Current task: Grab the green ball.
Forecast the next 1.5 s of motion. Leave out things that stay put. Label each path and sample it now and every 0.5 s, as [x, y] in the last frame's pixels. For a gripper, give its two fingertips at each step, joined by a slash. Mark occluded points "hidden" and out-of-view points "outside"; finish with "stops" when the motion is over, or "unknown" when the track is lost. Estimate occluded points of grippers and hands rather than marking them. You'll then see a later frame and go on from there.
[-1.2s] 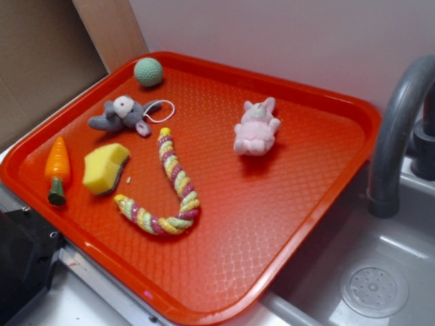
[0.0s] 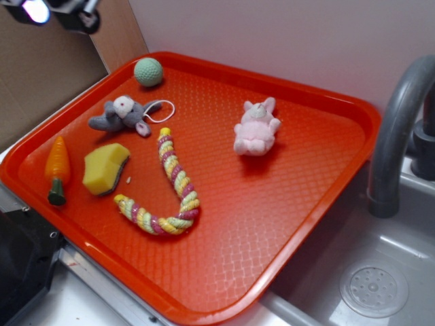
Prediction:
robot's right gripper: [62, 29]/[100, 39] [122, 59]/[156, 70] [152, 68]/[182, 78] [156, 89]/[174, 93]

